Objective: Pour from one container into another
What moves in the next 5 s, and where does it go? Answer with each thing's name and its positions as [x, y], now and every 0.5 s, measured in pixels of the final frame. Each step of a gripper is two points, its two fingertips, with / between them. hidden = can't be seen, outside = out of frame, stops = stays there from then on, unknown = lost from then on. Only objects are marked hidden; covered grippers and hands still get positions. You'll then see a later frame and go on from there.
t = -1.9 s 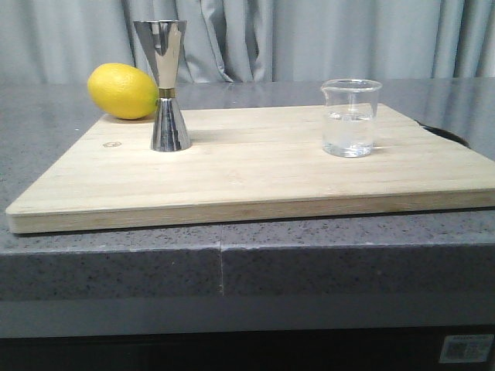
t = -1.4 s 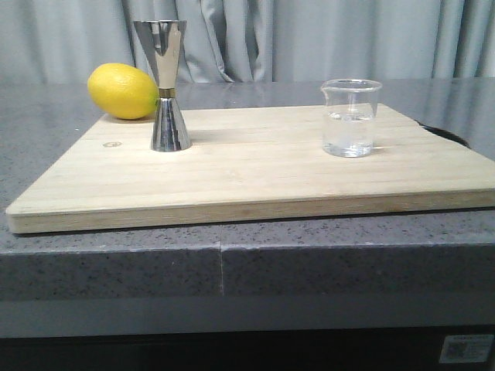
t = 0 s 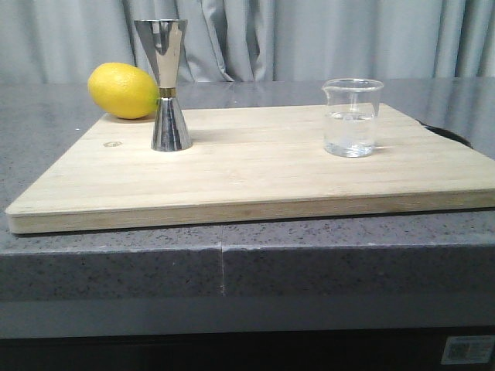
robot's left gripper: outside outside outside outside outside outside outside/[50, 5] [108, 87]/[141, 98] [143, 86]/[173, 98] [153, 83]/[181, 96] [183, 93]/[208, 102]

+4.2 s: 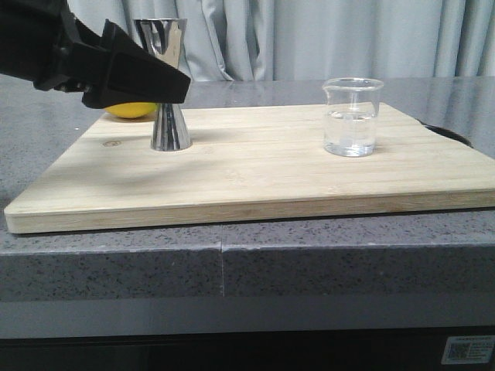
steel double-cone jigger: [166, 85] [166, 85] [166, 85] [167, 85] [169, 86] [172, 86] [179, 71] [186, 49] [190, 44] stops
robot's left gripper: [146, 75]/[176, 86] [165, 102]/[191, 113] [186, 94]/[210, 103] [191, 96]/[205, 101] [193, 97]/[203, 100] [195, 98]/[201, 100] [204, 84]/[209, 85] [212, 59]/[217, 60] [217, 51]/[222, 51] stops
robot's right gripper: outside outside outside outside outside outside outside [493, 85]/outside [411, 128]/[473, 119] [358, 135]/[415, 125] [330, 120]/[383, 110]

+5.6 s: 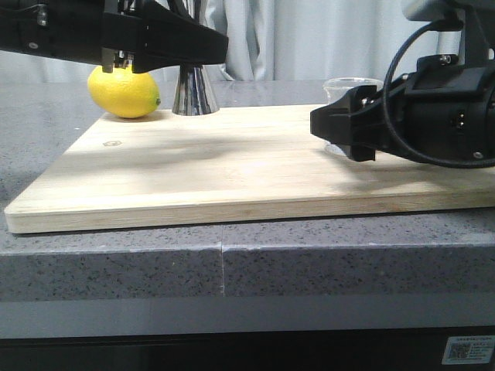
steel double-cone jigger: [191, 43] [201, 45] [201, 45] [203, 46] [207, 46] [219, 49] [225, 50] [226, 51] [227, 52] [228, 53] [231, 53]
small clear glass beaker: [351, 117] [353, 116] [345, 92] [334, 5] hidden hidden hidden hidden hidden hidden hidden
robot's left gripper: [220, 49]/[225, 49] [229, 49]/[234, 50] [229, 49]/[234, 50] [234, 49]/[239, 50] [237, 50]/[242, 50] [253, 51]/[258, 51] [258, 52]/[263, 53] [258, 52]/[263, 53] [258, 53]/[263, 54] [258, 54]/[263, 55] [264, 55]/[269, 56]
robot's right gripper: [321, 120]/[362, 113] [325, 118]/[357, 113] [318, 94]/[349, 88] [309, 7]/outside outside outside outside outside outside outside outside

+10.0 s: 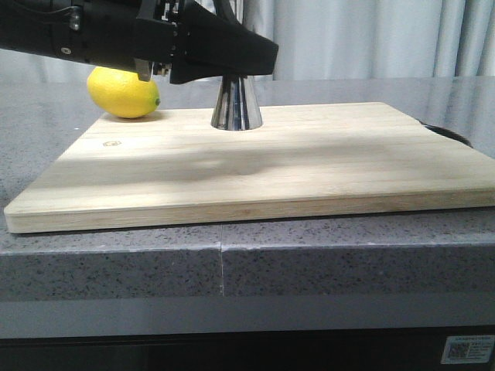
small clear glass beaker: hidden hidden hidden hidden hidden hidden hidden hidden [376, 15] [351, 61] [376, 75]
robot's right gripper: outside outside outside outside outside outside outside outside [352, 16]/[384, 3] [322, 68]/[351, 60] [353, 79]/[382, 73]

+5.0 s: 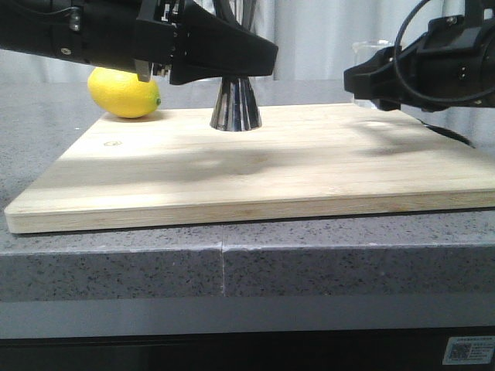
steel double-cone jigger: [235, 56] [235, 56] [235, 56] [235, 56] [235, 56] [235, 56] [235, 57] [227, 59] [203, 53] [201, 70] [203, 59]
small clear glass beaker: [376, 75] [365, 98] stops
robot's left gripper: [267, 56]/[272, 58] [267, 56]/[272, 58] [267, 57]/[272, 58] [267, 57]/[272, 58] [267, 57]/[272, 58] [267, 57]/[272, 58] [267, 57]/[272, 59] [263, 64]/[268, 65] [235, 60]/[239, 62] [228, 84]/[232, 87] [230, 70]/[234, 74]
robot's right gripper: [353, 79]/[382, 73] [344, 104]/[371, 98] [343, 104]/[370, 98] [342, 105]/[371, 97] [340, 105]/[373, 97] [347, 90]/[386, 80] [365, 78]/[407, 67] outside outside outside outside

